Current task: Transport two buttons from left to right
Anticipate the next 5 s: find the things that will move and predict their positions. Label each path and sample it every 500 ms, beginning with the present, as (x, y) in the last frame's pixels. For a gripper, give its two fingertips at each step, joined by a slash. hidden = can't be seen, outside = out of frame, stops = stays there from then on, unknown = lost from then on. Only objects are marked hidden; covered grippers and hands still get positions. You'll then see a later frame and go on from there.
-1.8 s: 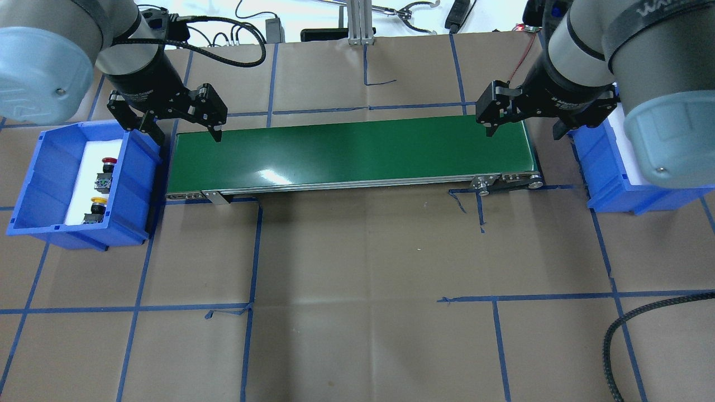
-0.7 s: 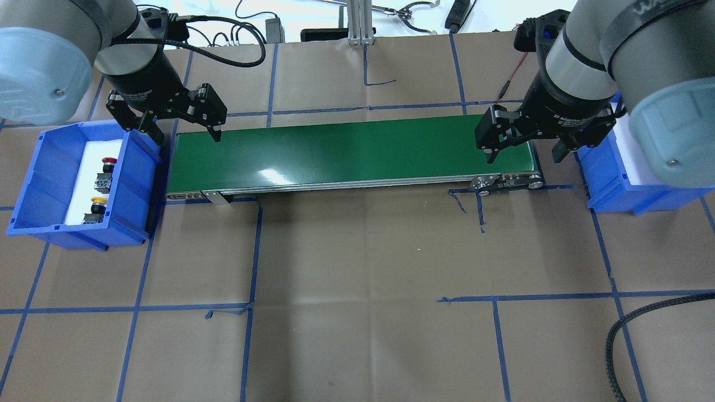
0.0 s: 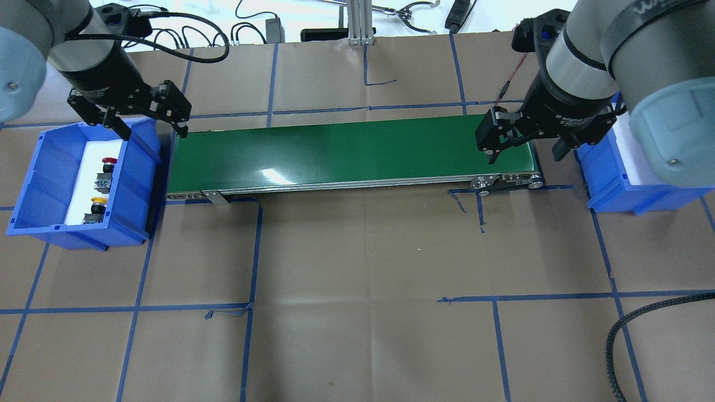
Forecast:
yellow-capped push button: (96, 210) (96, 210) (96, 210) (96, 210) (96, 210) (96, 210) (96, 210) (91, 208) (69, 193) (76, 169) (106, 142)
robot's left gripper: (130, 137)/(182, 134) (37, 148)/(88, 144) outside/(39, 173) (18, 195)/(63, 192) (52, 205)/(92, 203) (74, 215)/(112, 213) (82, 221)/(119, 220) (90, 221)/(108, 220) (71, 201)/(88, 200) (32, 169)/(51, 167) (34, 128)/(55, 127)

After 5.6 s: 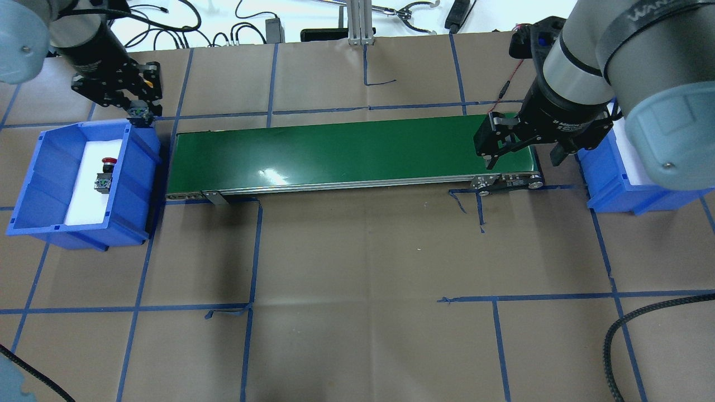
yellow-capped push button: (142, 109) (192, 125) (221, 143) (233, 154) (244, 155) (254, 154) (263, 153) (273, 152) (282, 152) (292, 151) (301, 151)
robot's left gripper: (138, 115)/(158, 112) (191, 131)/(210, 128) (219, 154)/(236, 151) (219, 159)/(241, 155) (195, 137)/(236, 128) (170, 121)/(218, 111) (129, 114)/(177, 106) (55, 124)/(103, 118) (31, 147)/(75, 143) (54, 158)/(94, 154) (77, 171)/(114, 168)

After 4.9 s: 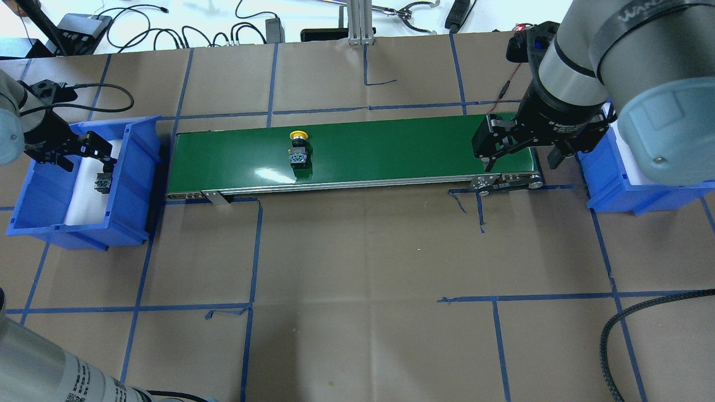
yellow-capped push button: (299, 151) (310, 150) (320, 149) (330, 148) (340, 147) (351, 147) (361, 146) (371, 146) (381, 144) (392, 144) (403, 143)
red-capped push button: (105, 175) (105, 175) (105, 175) (103, 173) (83, 159) (61, 149) (90, 137) (146, 130) (180, 137) (198, 145) (210, 153)
robot's left gripper: (73, 168)/(111, 165) (85, 180)/(122, 176) (89, 180)/(122, 177) (98, 178)/(114, 177) (79, 162)/(96, 161) (48, 150)/(67, 149) (76, 141)/(95, 139) (144, 136)/(164, 132) (173, 145)/(191, 141) (195, 152)/(212, 148) (192, 156)/(218, 150)
robot's right gripper: (488, 166)/(548, 164) (488, 166)/(548, 164) (488, 166)/(548, 164) (487, 166)/(547, 164) (487, 166)/(547, 164) (487, 166)/(547, 164) (487, 166)/(547, 164) (487, 167)/(547, 165) (487, 166)/(546, 163) (478, 165)/(532, 163) (460, 118)/(508, 116)

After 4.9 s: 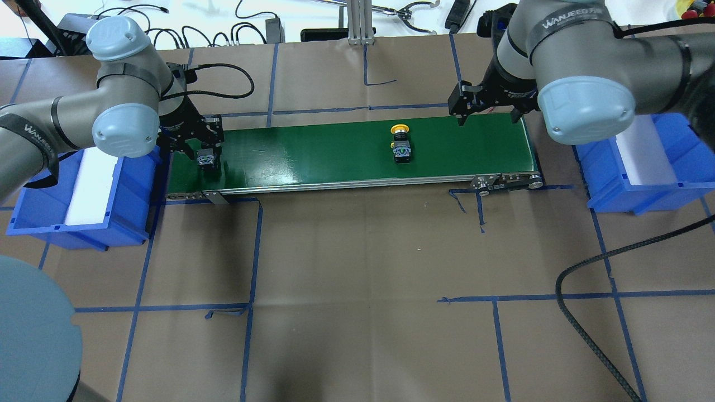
yellow-capped push button: (401, 144) (411, 142) (420, 142) (431, 142) (442, 141) (451, 140) (460, 136) (527, 105) (631, 98) (667, 120) (656, 149)
red-capped push button: (208, 152) (218, 153) (227, 153) (237, 152) (248, 152) (257, 151) (266, 151) (276, 150) (285, 149) (295, 148) (304, 147)
robot's left gripper: (195, 156)/(216, 151) (175, 147)/(217, 138) (154, 144)/(201, 135) (157, 157)/(210, 147) stops
robot's right gripper: (464, 123)/(513, 121) (451, 115)/(496, 116) (440, 114)/(484, 119) (432, 126)/(474, 132) (428, 138)/(467, 143) (429, 141)/(465, 144) (449, 141)/(467, 141) (502, 108)/(523, 106) (635, 95)/(658, 91) (651, 119)/(672, 115) (645, 151)/(664, 148)

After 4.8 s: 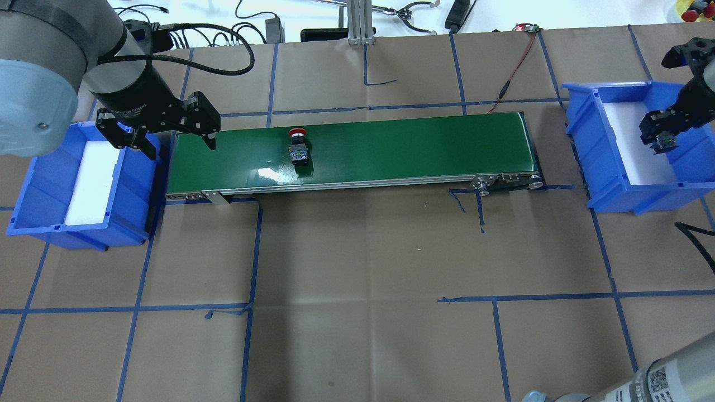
yellow-capped push button: (661, 136) (651, 161) (642, 170) stops
red-capped push button: (299, 147) (309, 147) (318, 146) (328, 145) (338, 144) (347, 144) (357, 143) (368, 143) (378, 142) (389, 141) (399, 140)
robot's right gripper: (647, 138)/(667, 134) (638, 163)/(656, 160) (628, 177)/(646, 175) (625, 177)/(652, 173) (635, 158)/(672, 153) (652, 106)/(698, 97) (606, 79)/(656, 69) (551, 80)/(603, 79) (526, 99)/(580, 100) (517, 119)/(570, 121) (489, 121)/(539, 123)

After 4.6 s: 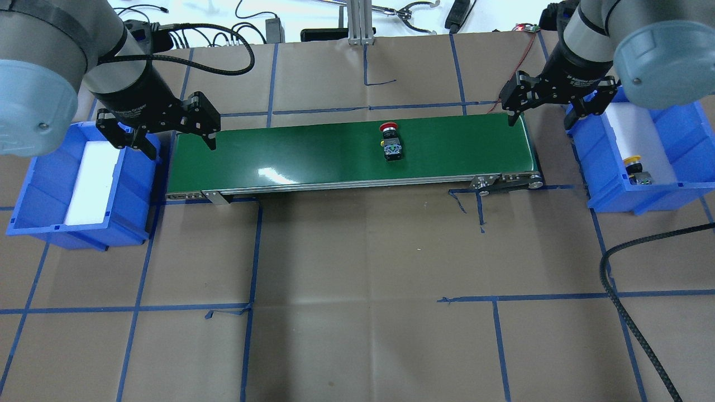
red-capped push button: (391, 141) (401, 140) (411, 140) (422, 139) (432, 138) (443, 138) (456, 134) (506, 103) (615, 79) (630, 90) (631, 107)
robot's right gripper: (513, 121)/(565, 125) (483, 118)/(532, 119) (464, 117)/(510, 119) (446, 119)/(489, 122) (430, 128)/(470, 131) (424, 140)/(462, 142) (443, 143)/(461, 142) (497, 111)/(517, 108) (604, 82)/(627, 79) (639, 87)/(660, 84) (636, 110)/(654, 107)

